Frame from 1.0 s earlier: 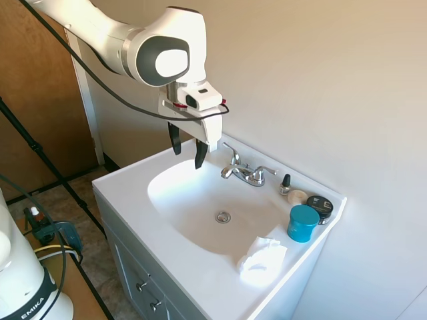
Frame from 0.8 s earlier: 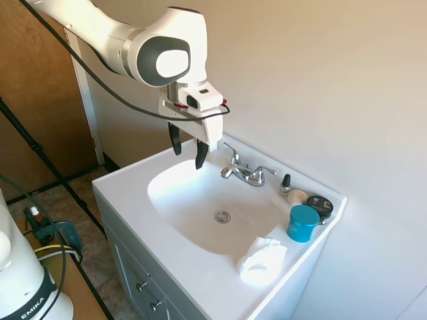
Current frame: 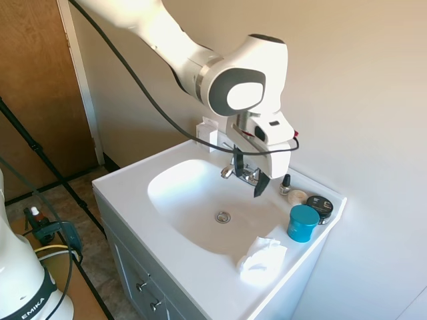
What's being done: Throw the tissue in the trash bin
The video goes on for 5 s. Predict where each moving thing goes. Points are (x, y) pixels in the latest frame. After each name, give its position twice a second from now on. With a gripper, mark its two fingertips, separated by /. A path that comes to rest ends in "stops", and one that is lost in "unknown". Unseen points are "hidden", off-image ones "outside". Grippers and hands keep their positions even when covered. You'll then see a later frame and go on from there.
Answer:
crumpled white tissue: (262, 261) (262, 261) (262, 261) (262, 260) (261, 260) (257, 256) (260, 242) (245, 195) (215, 130) (179, 105) (149, 116)
gripper: (260, 197)/(244, 177) (283, 230)/(267, 207) (283, 255)/(269, 228) (279, 268)/(265, 241) (276, 265)/(264, 245) (272, 259)/(266, 248) (275, 244)/(274, 243) (273, 183)/(273, 183) (232, 122)/(232, 122) (187, 99)/(187, 99) (158, 107)/(158, 107)

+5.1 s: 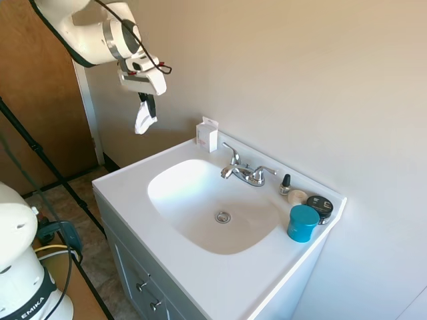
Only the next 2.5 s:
crumpled white tissue: (145, 118) (139, 130) (136, 143) hidden hidden hidden
gripper: (155, 111)/(155, 111) (147, 128)/(147, 128) (144, 143)/(144, 143) (146, 144)/(144, 144) (155, 128)/(147, 126) (181, 106)/(169, 103)

